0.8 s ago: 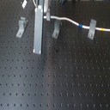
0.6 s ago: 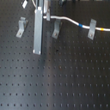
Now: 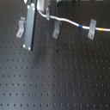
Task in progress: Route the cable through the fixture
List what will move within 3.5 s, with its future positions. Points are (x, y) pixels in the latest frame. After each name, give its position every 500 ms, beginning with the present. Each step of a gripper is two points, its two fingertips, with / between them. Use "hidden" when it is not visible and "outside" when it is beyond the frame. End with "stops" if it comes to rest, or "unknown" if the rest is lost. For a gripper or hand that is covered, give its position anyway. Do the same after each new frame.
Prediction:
white cable with colored tape: (71, 22) (71, 22) (71, 22) (72, 22) (73, 21) (72, 21) (71, 18) (71, 18)
robot gripper: (48, 20)/(49, 18) (48, 20)/(49, 18) (48, 20)/(50, 19) (49, 21)/(51, 20) (50, 22)/(52, 21) (51, 22)/(53, 21) (53, 23)/(55, 22) (53, 22)/(55, 22)

